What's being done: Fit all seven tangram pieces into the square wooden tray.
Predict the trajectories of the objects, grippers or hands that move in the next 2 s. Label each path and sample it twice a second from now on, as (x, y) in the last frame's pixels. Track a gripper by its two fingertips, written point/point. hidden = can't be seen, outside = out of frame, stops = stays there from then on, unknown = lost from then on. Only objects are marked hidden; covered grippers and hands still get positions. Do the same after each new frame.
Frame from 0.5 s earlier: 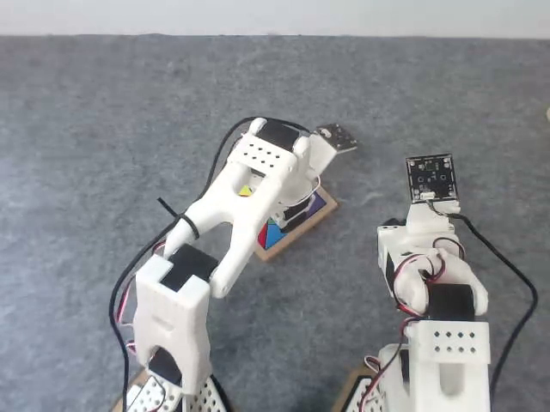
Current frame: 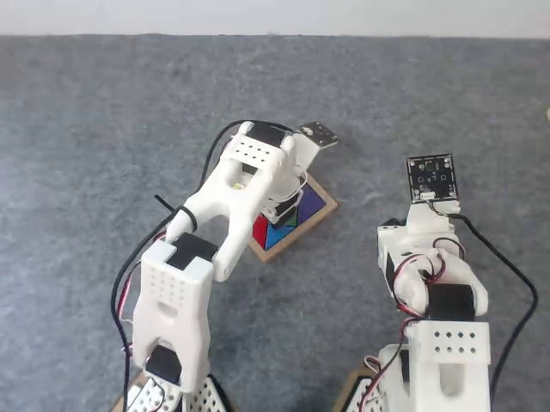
left gripper: (266, 189)/(280, 197) (242, 159)/(260, 165) (205, 193)/(223, 197) (207, 205)/(224, 208) (207, 207)/(224, 210)
right gripper: (409, 231)/(403, 230) (409, 231)/(403, 230) (401, 254)/(395, 254) (397, 267)/(391, 267) (396, 267)/(390, 267)

